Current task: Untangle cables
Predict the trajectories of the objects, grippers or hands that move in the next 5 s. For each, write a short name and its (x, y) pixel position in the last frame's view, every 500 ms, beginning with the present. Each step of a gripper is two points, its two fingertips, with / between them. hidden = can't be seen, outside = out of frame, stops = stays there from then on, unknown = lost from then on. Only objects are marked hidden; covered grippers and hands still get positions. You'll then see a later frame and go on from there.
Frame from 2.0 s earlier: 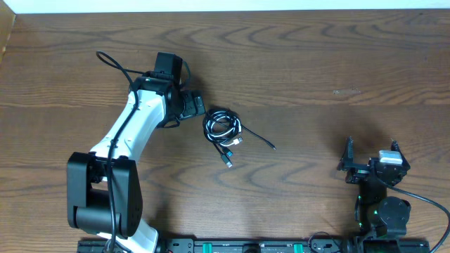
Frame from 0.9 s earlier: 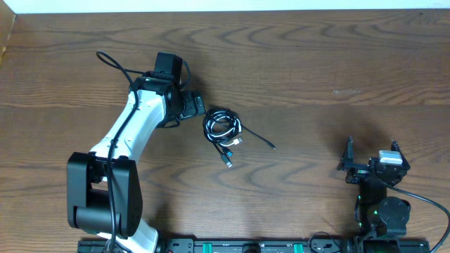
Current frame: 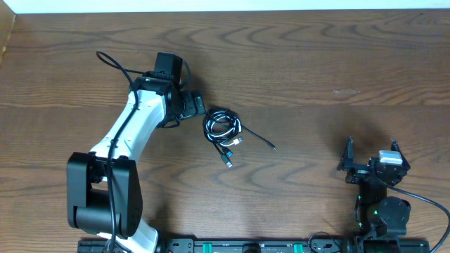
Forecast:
robot's left gripper: (170, 117)/(201, 108) (170, 117)/(201, 108) (170, 117)/(201, 108) (170, 117)/(201, 108) (170, 117)/(201, 108) (170, 117)/(201, 108) (171, 114)/(201, 105) (184, 105)/(186, 104) (192, 120)/(212, 114) (205, 134)/(210, 132) (206, 125)/(208, 125)

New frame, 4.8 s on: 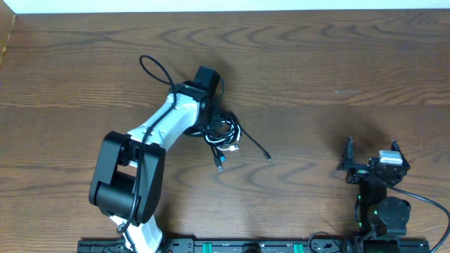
black cable: (225, 132) (227, 129) (230, 125) (230, 125) (229, 124) (229, 123) (243, 105) (264, 113) (270, 122) (271, 126) (271, 128)
white cable: (224, 133) (226, 130) (229, 126) (229, 126) (230, 125) (229, 124) (242, 105) (264, 115) (273, 125) (275, 128) (275, 130)
robot's left gripper: (207, 129)/(209, 128) (215, 111)/(221, 111) (216, 107)/(229, 106) (237, 108)/(247, 110) (236, 110)/(243, 111) (236, 111)/(237, 111) (241, 84)/(242, 84) (269, 105)/(269, 106) (273, 116)/(273, 117) stops
robot's right gripper: (350, 138)/(391, 143) (347, 132)/(389, 131) (332, 138)/(370, 132) (332, 138)/(370, 132) (332, 138)/(369, 132) (332, 138)/(371, 131) (332, 139)/(366, 134) (316, 116)/(347, 110) (303, 113)/(311, 110) (292, 121)/(297, 116) (289, 119)/(292, 114)

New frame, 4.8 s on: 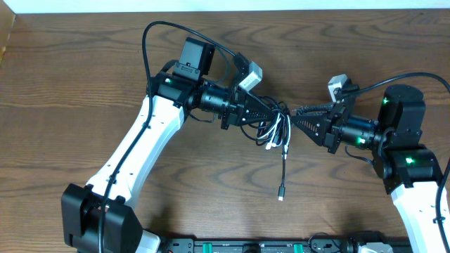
black cable: (271, 128) (270, 128) (268, 127) (265, 122) (267, 123) (271, 128) (276, 134) (284, 140) (290, 136) (296, 129) (296, 129)
white cable: (276, 129) (273, 130) (269, 131) (268, 127) (269, 129) (272, 134) (276, 139) (282, 143) (287, 137) (295, 131) (295, 131)
robot's left gripper: (275, 119)/(275, 120) (275, 119)/(275, 120) (275, 120)/(275, 121) (276, 118)/(275, 119) (276, 110)/(276, 111) (271, 108)/(271, 109) (293, 124)/(293, 125) (285, 127)/(290, 131) (261, 102)/(277, 111) (226, 108)/(249, 112) (226, 111)/(250, 114)
robot's right gripper: (292, 118)/(296, 113) (285, 120)/(288, 115) (282, 121)/(284, 117) (282, 119)/(282, 119) (279, 130)/(279, 130) (288, 114)/(296, 109) (312, 108)/(321, 110) (322, 112)/(333, 115) (312, 109)/(342, 118) stops

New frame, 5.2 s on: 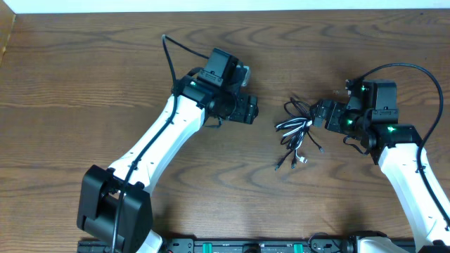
black cable: (296, 129) (296, 129) (296, 129) (292, 126) (275, 112) (258, 103) (258, 103) (242, 113) (230, 121) stops
white cable: (295, 131) (295, 131) (295, 131) (291, 129) (273, 118) (255, 108) (255, 108) (237, 116) (223, 123) stops
robot's left gripper: (235, 109)/(259, 114) (241, 101)/(263, 104) (221, 113)/(243, 113) (212, 113)/(234, 111) (212, 113)/(233, 112) (210, 109)/(232, 109) (209, 104)/(233, 103) (208, 106)/(232, 105) (204, 108)/(229, 107) (214, 112)/(215, 112) (231, 132)/(232, 132)
robot's right gripper: (312, 109)/(342, 118) (312, 109)/(342, 118) (309, 106)/(319, 111) (323, 137)/(323, 137) (281, 112)/(281, 112) (257, 95)/(259, 96) (281, 85)/(284, 86) (264, 107)/(265, 107) (241, 138)/(241, 138) (268, 97)/(268, 97) (270, 82)/(271, 81)

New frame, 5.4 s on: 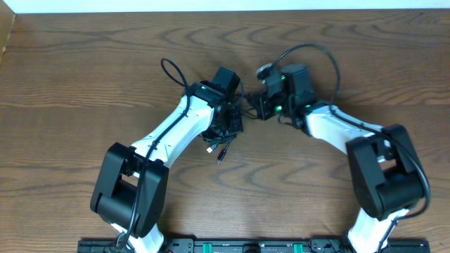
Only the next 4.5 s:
black cable: (230, 121) (222, 130) (214, 139) (214, 139) (214, 139) (214, 139) (213, 139) (213, 140) (213, 142) (212, 144)
white cable: (223, 123) (216, 130) (210, 137) (210, 137) (209, 137) (209, 138) (208, 138) (208, 138) (206, 138) (204, 139)
robot's left gripper: (233, 138)/(234, 138) (203, 134)/(205, 134) (193, 125)/(194, 125) (199, 136)/(200, 136) (201, 132)/(202, 131) (201, 131)/(202, 130) (201, 131)/(202, 130) (201, 130)/(202, 130) (203, 125)/(204, 125) (206, 131)/(207, 131)
robot's right gripper: (249, 100)/(249, 100) (236, 137)/(236, 137) (233, 136)/(235, 135) (231, 131)/(238, 122) (226, 146)/(229, 128) (223, 145)/(223, 131) (225, 144)/(225, 137) (225, 141)/(225, 141) (223, 140)/(223, 140) (215, 140)/(215, 140)

